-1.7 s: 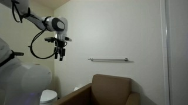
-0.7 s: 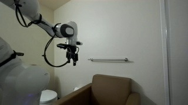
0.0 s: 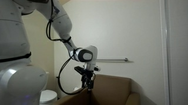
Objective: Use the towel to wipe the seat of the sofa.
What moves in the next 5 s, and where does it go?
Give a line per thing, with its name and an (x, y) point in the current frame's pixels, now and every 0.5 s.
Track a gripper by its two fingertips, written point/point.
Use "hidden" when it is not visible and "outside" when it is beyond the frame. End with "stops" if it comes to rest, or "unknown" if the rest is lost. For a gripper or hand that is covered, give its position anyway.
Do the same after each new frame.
gripper: (88, 93)/(83, 88) (88, 96)/(83, 91) outside outside outside outside outside outside outside outside outside

